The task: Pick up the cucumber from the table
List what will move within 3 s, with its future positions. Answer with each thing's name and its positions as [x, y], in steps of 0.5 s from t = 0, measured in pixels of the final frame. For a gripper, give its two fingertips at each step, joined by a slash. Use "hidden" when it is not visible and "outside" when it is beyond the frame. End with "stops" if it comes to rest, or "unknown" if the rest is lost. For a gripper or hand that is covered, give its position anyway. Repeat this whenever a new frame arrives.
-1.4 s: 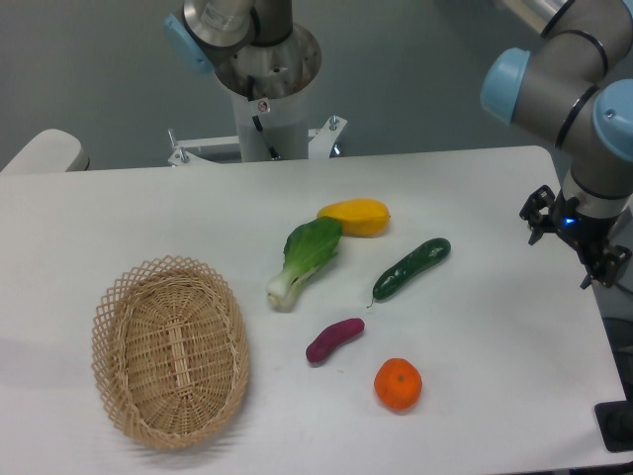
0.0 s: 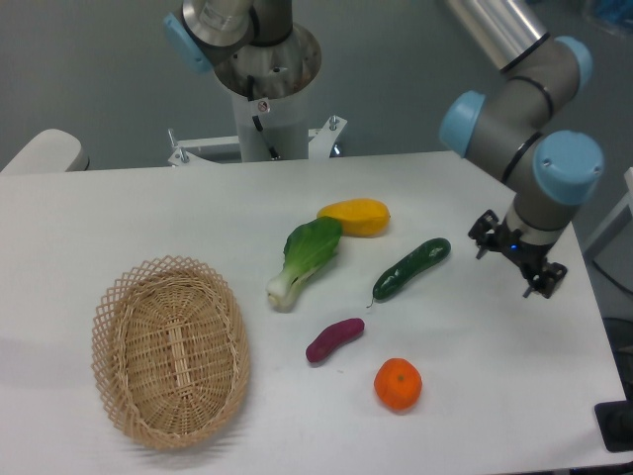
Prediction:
dark green cucumber: [410, 268] [410, 268] [410, 268] [410, 268] [416, 277] [427, 283] [439, 287]
gripper: [530, 292]/[487, 258] [494, 280]/[451, 250] [469, 283]/[426, 254] [444, 285]/[404, 255] [440, 286]/[407, 261] [433, 279]/[425, 273] [450, 284]/[445, 280]

